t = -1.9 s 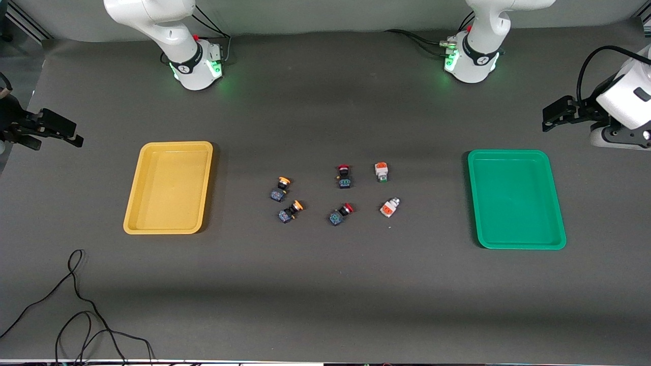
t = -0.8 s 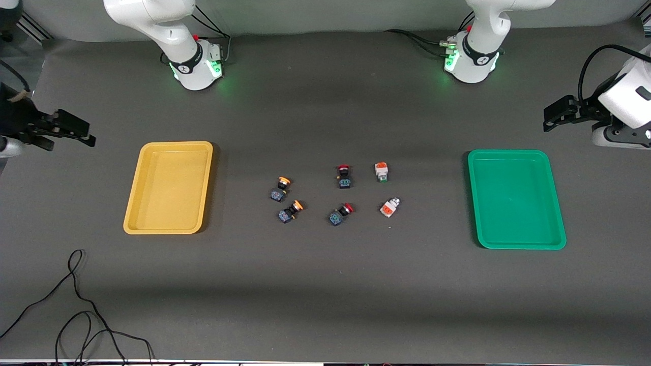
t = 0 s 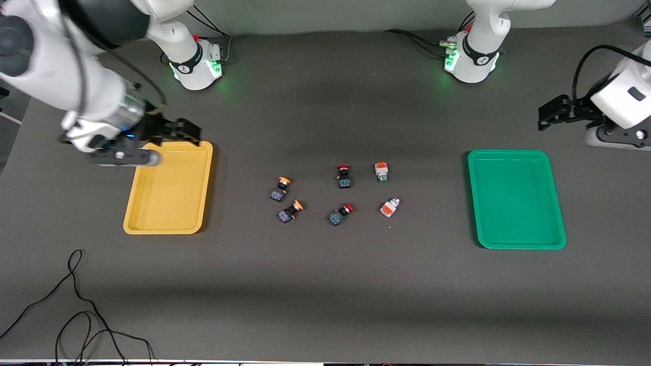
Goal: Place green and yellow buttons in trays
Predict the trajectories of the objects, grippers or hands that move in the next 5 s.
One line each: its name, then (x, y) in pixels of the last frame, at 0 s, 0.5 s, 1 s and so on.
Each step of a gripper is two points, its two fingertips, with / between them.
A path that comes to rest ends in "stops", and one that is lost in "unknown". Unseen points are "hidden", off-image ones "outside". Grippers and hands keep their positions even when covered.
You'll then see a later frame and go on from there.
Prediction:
yellow-capped black button: (280, 189) (280, 189) (280, 189) (280, 189) (280, 189) (273, 188) (221, 178) (171, 174) (141, 181) (141, 190) (146, 196)
green button with white-orange body: (381, 172) (381, 172) (381, 172) (381, 172) (381, 172) (381, 172) hidden (398, 173) (484, 183) (503, 194) (498, 201)
robot's left gripper: (541, 127)/(586, 130) (458, 129)/(498, 130) (379, 117)/(414, 115) (379, 136)/(409, 134) (373, 160)/(400, 156) (369, 166)/(394, 163) (375, 171)/(386, 169) (394, 180)/(406, 177) (480, 178)/(494, 176) (507, 198)/(520, 198) (493, 199)/(510, 200)
robot's right gripper: (162, 143)/(197, 143) (212, 152)/(245, 154) (240, 168)/(269, 172) (257, 183)/(283, 189) (267, 189)/(291, 195) (276, 192)/(287, 195) (224, 181)/(237, 183) (163, 172)/(177, 173) (137, 180)/(150, 181) (135, 191)/(146, 191) (130, 193)/(151, 192)

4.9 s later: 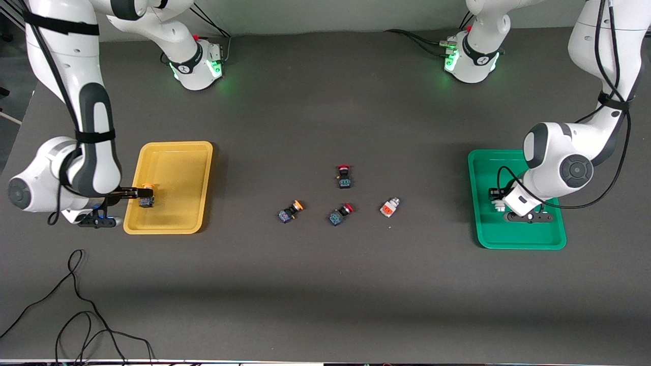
yellow-capped black button: (291, 211) (291, 211) (291, 211) (291, 211) (291, 211) (290, 211) (270, 205) (219, 189) (195, 185) (193, 190) (191, 194)
green button with white-orange body: (390, 207) (390, 207) (390, 207) (390, 207) hidden hidden hidden (417, 189) (443, 192) (484, 197) (524, 202)
robot's left gripper: (493, 198)/(505, 198) (512, 200)/(544, 199) (474, 201)/(507, 202) (401, 194)/(432, 201) (383, 194)/(411, 204) (377, 202)/(402, 212) (383, 208)/(394, 212) (394, 207)/(406, 209) (482, 189)/(497, 188) (546, 200)/(560, 199) (527, 206)/(539, 206)
robot's right gripper: (132, 193)/(150, 193) (145, 186)/(170, 188) (228, 174)/(254, 183) (272, 188)/(297, 197) (276, 202)/(298, 213) (280, 208)/(298, 219) (275, 210)/(286, 217) (208, 188)/(221, 193) (174, 191)/(186, 193) (181, 192)/(193, 193) (171, 195)/(194, 197)

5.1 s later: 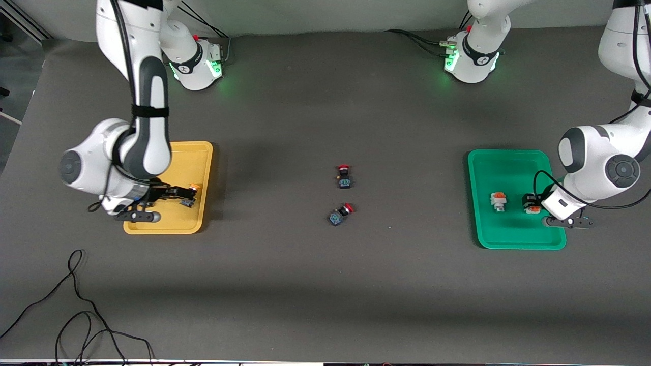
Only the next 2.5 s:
robot's left gripper: (527, 206)/(542, 206) (556, 191)/(590, 193) (579, 150)/(619, 152) (553, 131)/(595, 134) (545, 126)/(588, 130) (543, 128)/(587, 131)
robot's right gripper: (167, 197)/(190, 197) (130, 196)/(159, 192) (100, 183)/(134, 175) (92, 173)/(125, 166) (96, 153)/(129, 148) (103, 145)/(137, 145)

